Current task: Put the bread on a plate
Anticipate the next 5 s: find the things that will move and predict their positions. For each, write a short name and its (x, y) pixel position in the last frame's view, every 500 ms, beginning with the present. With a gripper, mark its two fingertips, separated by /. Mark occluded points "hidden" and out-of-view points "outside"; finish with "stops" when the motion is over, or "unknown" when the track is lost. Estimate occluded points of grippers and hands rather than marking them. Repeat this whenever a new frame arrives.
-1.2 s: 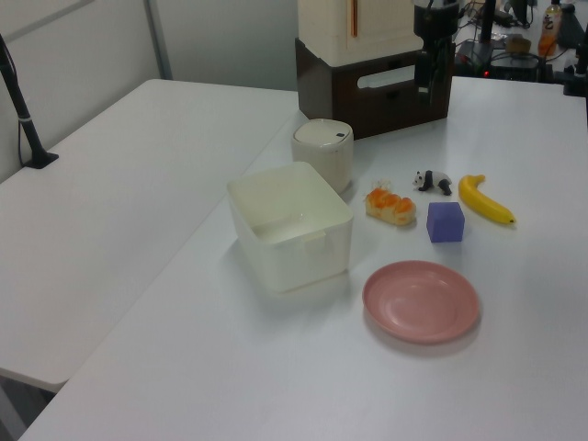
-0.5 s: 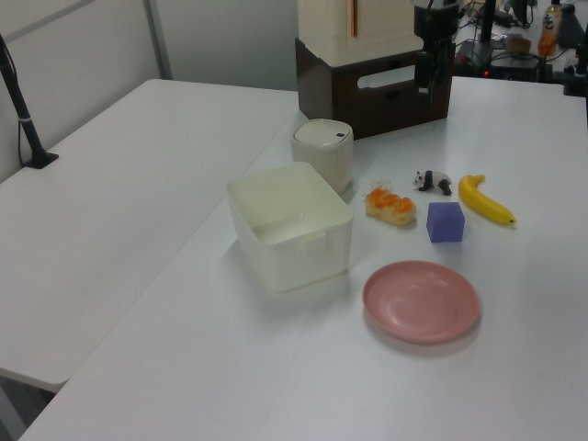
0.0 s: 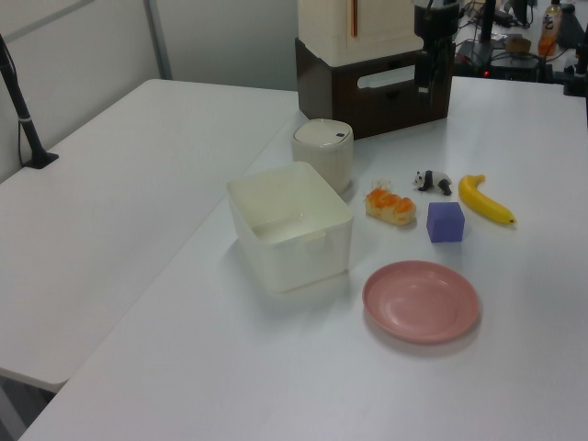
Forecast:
orange-topped bread: (390, 208) (390, 208) (390, 208) (390, 208) (390, 208) (389, 207) (388, 201) (391, 194) (398, 212) (412, 253) (422, 286)
gripper: (438, 84)/(424, 104) (437, 93)/(422, 112) (424, 128)/(407, 146) (418, 176)/(397, 195) (409, 200)/(386, 218) (398, 212)/(388, 220) (397, 205)/(390, 212) (404, 171)/(397, 179) (404, 219)/(401, 230) (422, 259)/(420, 273) (428, 278)/(427, 299)

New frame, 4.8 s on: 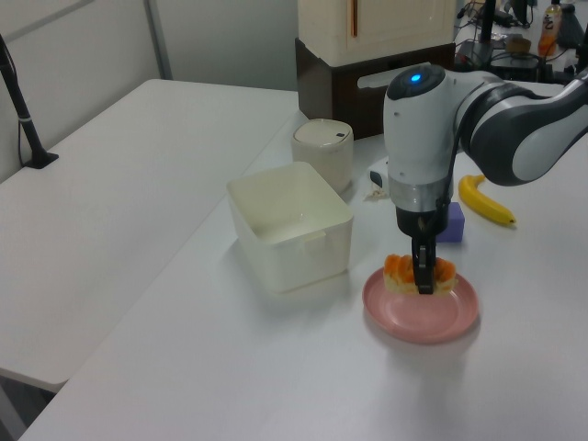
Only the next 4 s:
orange-topped bread: (420, 276) (425, 311) stops
gripper: (427, 274)/(426, 292) (427, 278)/(425, 311) (419, 263)/(417, 300) (416, 179)/(403, 209) (432, 111)/(419, 132) (452, 78)/(437, 98) (453, 65)/(436, 81) (452, 63)/(435, 79) (439, 61)/(421, 76)

